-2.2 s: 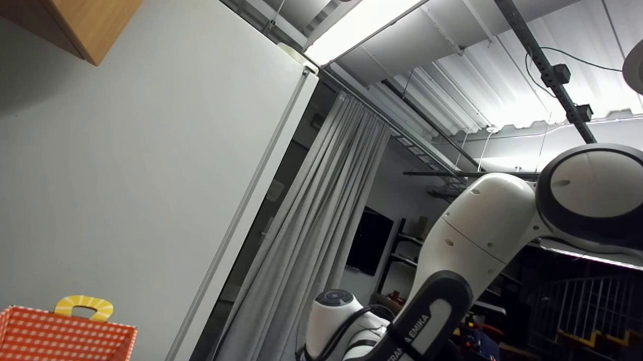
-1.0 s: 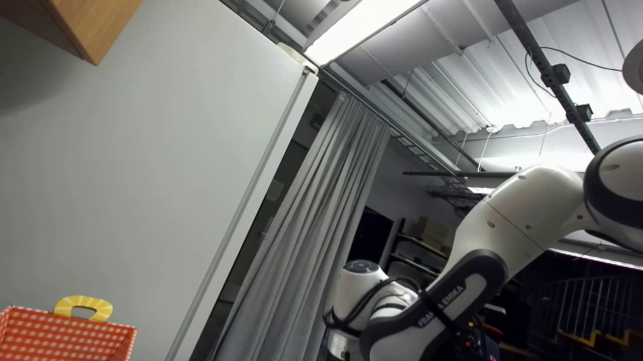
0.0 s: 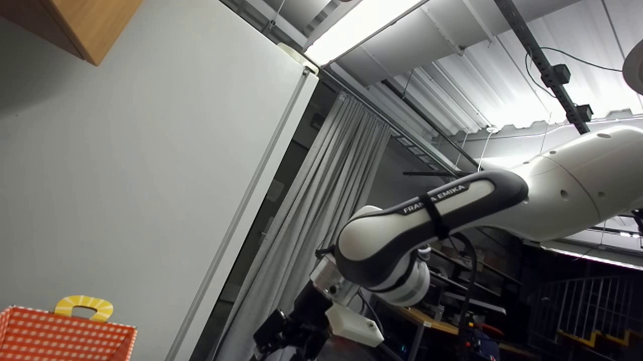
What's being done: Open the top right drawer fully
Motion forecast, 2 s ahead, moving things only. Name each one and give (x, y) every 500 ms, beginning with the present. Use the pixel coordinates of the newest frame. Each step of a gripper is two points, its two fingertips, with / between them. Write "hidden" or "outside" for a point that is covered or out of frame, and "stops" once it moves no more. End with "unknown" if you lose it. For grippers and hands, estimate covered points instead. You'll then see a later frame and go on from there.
gripper: outside outside/(240, 358) stops

